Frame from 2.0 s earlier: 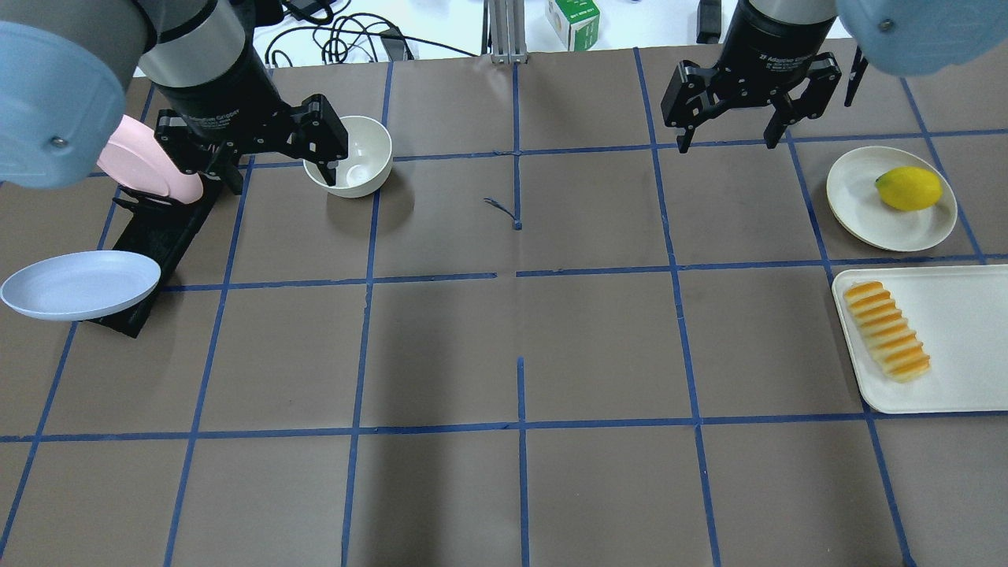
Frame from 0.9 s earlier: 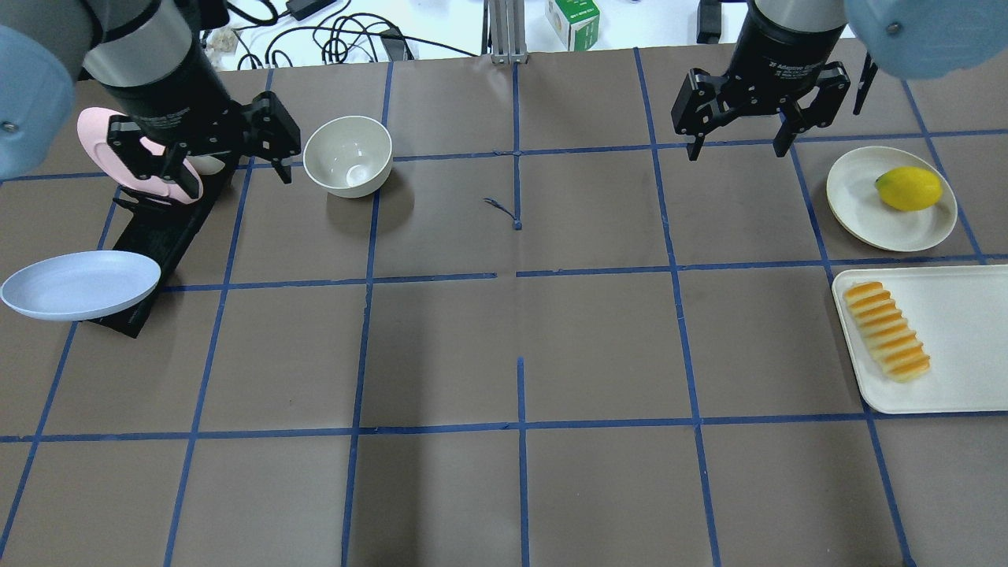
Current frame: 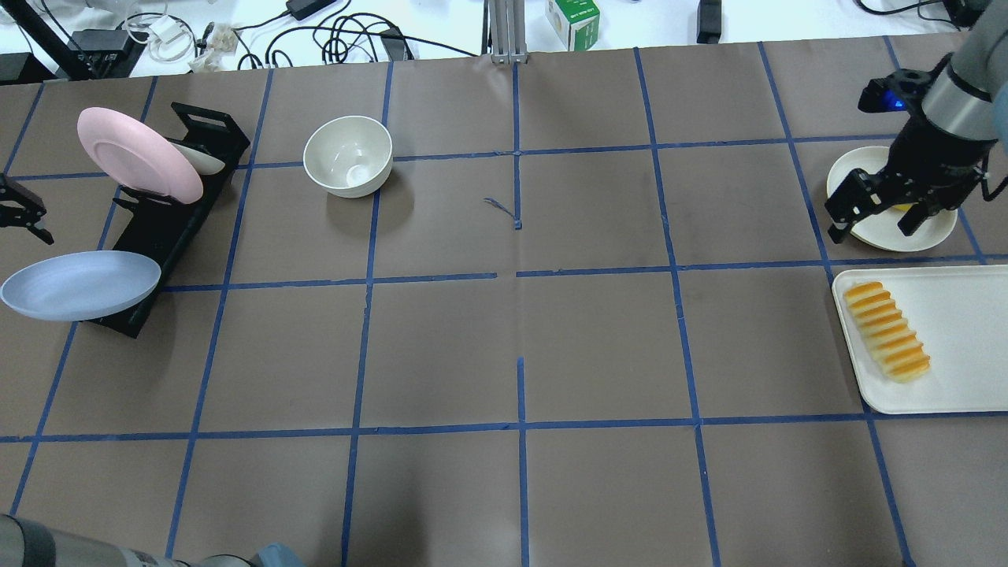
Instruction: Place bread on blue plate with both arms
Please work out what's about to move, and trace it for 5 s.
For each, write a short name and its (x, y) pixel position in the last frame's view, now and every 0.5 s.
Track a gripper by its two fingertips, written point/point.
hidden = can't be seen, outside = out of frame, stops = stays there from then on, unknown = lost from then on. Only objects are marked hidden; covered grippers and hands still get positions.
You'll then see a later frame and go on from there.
blue plate: (80, 285) (82, 284) (91, 276) (106, 264) (113, 258) (113, 258) (113, 258) (112, 258) (144, 254) (289, 221) (406, 213)
ridged golden bread: (887, 331) (887, 331) (887, 331) (887, 331) (889, 330) (902, 309) (933, 263) (935, 218) (916, 184) (872, 169) (852, 163)
robot's left gripper: outside/(48, 240) outside/(34, 273) (11, 294)/(17, 290) (11, 295)/(11, 295) (32, 286)/(32, 286) (39, 291)/(53, 282) (43, 291)/(58, 281) (47, 285)/(47, 285) (72, 280)/(72, 280) (224, 237)/(224, 237) (381, 226)/(381, 226)
robot's right gripper: (833, 238)/(898, 232) (863, 295)/(922, 279) (868, 332)/(918, 306) (864, 337)/(911, 311) (865, 334)/(900, 316) (890, 310)/(898, 307) (923, 258)/(932, 256) (927, 214)/(934, 213) (907, 177)/(914, 175) (860, 160)/(868, 158) (841, 156)/(850, 154)

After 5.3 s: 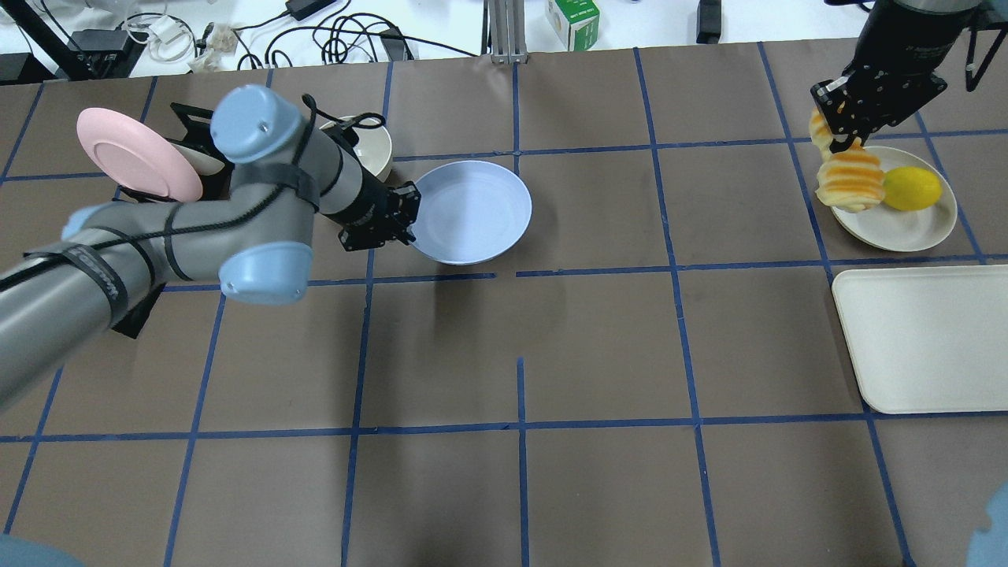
blue plate: (468, 213) (511, 256) stops
ridged golden bread: (844, 161) (837, 161) (819, 160) (725, 174) (603, 217) (539, 259) (524, 276) stops
robot's left gripper: (429, 253)/(429, 253) (462, 283)/(465, 281) (406, 232)/(449, 212) (303, 184)/(377, 165) (269, 194)/(352, 175) (260, 194)/(343, 174) (261, 187)/(343, 166) (265, 169)/(346, 159) (271, 163)/(350, 157) stops
robot's right gripper: (835, 156)/(843, 155) (830, 156)/(838, 155) (817, 153)/(825, 152) (722, 167)/(730, 167) (594, 201)/(601, 201) (531, 249)/(538, 249) (520, 266)/(533, 268) (500, 239)/(555, 247) (572, 165)/(636, 165) (667, 150)/(745, 141) (686, 192)/(774, 179)

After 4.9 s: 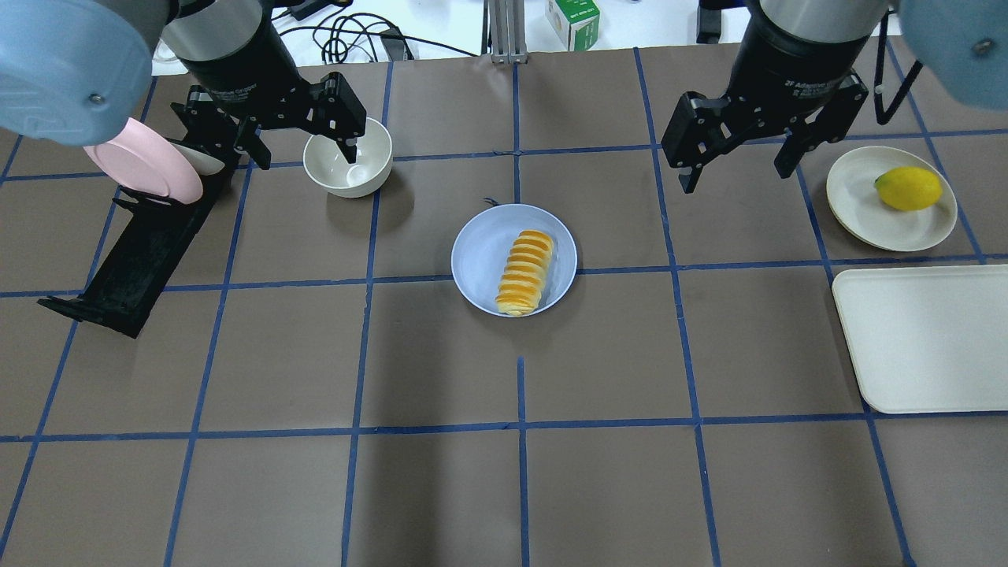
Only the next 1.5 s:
robot's left gripper: (273, 163)/(351, 157) (271, 162)/(349, 155) (257, 160)/(335, 152) (253, 160)/(331, 151)
robot's right gripper: (687, 184)/(774, 172) (681, 171)/(767, 157) (675, 161)/(760, 147) (675, 162)/(759, 149)

